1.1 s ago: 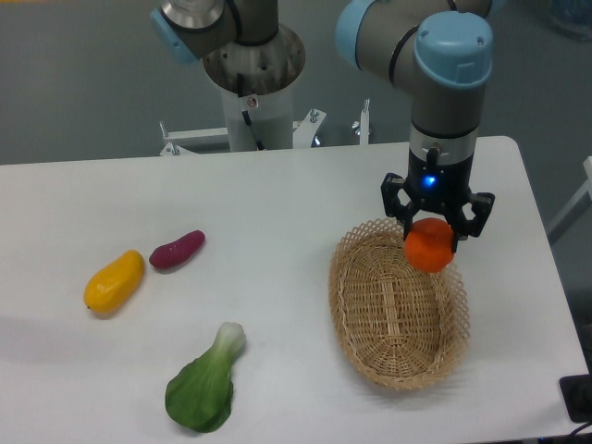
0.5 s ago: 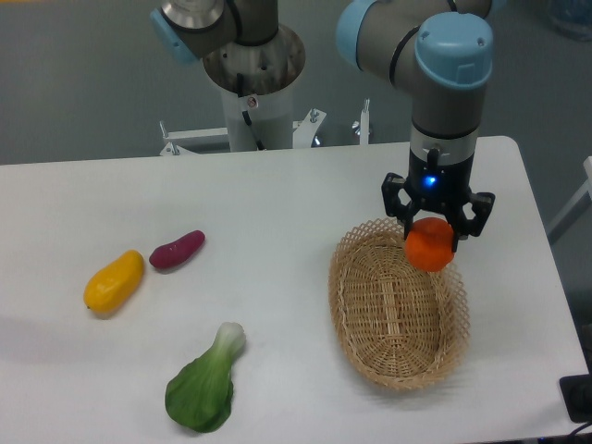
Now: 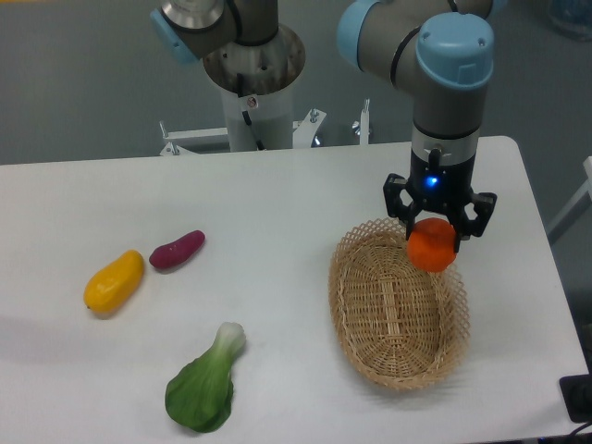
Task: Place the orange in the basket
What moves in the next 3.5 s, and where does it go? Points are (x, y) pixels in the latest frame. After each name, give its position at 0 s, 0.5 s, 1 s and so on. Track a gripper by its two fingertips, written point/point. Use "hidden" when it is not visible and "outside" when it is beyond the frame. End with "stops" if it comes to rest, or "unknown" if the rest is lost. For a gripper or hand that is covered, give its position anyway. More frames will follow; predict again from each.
orange: (432, 245) (432, 277) (431, 309) (413, 329) (405, 329) stops
gripper: (447, 245)/(417, 238) (456, 265)/(426, 258) (461, 307)/(433, 302) (425, 329)/(399, 324) (429, 326)/(383, 317) (450, 330)/(394, 320) (474, 322)/(415, 310) (484, 300)/(425, 282)

